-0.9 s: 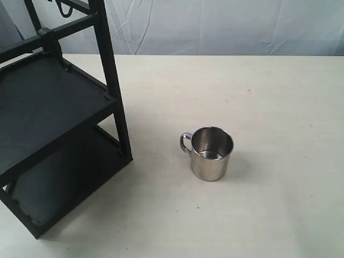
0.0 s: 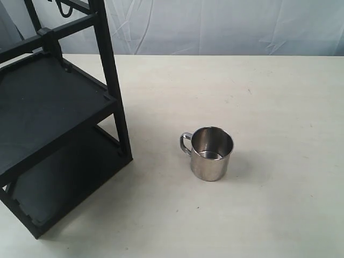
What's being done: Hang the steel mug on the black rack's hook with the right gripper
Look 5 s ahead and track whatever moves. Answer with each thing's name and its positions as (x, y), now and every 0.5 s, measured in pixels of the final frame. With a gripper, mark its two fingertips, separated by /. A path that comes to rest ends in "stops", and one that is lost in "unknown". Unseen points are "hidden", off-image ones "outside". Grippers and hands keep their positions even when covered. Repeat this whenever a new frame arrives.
steel mug: (210, 153) (210, 153) (210, 153) (210, 153) (179, 152) (144, 127) (117, 110) (94, 113) (85, 108) (84, 103) (86, 108)
robot's right gripper: outside (273, 76)/(292, 75) (224, 130)/(245, 126) (217, 141)/(237, 137) (223, 144)/(225, 144) (159, 117)/(160, 117) (148, 118)/(149, 118) (117, 106)/(119, 107) (114, 118)/(115, 118) (113, 109)/(114, 110) (113, 118)/(114, 119)

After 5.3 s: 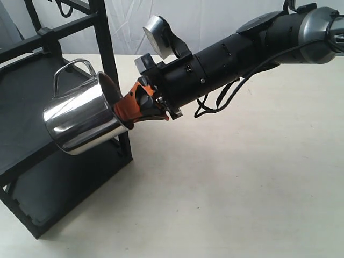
steel mug: (87, 111) (89, 108) (89, 104) (84, 104) stops
robot's right gripper: (113, 118)/(114, 119) (118, 114)/(129, 121) (188, 76)/(194, 80) (265, 54)/(265, 54) (333, 56)/(333, 56) outside outside outside stops

